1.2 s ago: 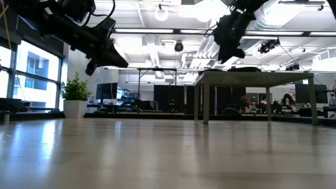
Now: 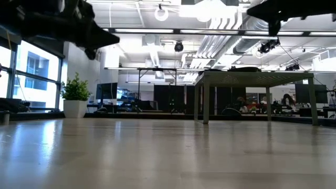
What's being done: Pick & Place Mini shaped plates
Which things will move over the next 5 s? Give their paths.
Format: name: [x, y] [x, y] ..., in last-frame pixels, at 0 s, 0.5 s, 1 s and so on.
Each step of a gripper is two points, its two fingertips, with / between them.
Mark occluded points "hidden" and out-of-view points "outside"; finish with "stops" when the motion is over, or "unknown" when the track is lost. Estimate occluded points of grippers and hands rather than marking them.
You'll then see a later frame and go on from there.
robot's left gripper: [120, 39]/[120, 39] [111, 48]/[111, 48] [111, 49]/[111, 49] [109, 42]/[109, 42] [104, 39]/[104, 39] [101, 42]/[101, 42] [91, 42]/[91, 42] [84, 37]/[84, 37] stops
robot's right gripper: [244, 13]/[244, 14] [255, 33]/[255, 33] [263, 19]/[263, 19] [252, 43]/[252, 43] [255, 48]/[255, 48] [256, 48]/[256, 49] [256, 54]/[256, 55] [256, 57]/[256, 57] [257, 60]/[258, 60] stops

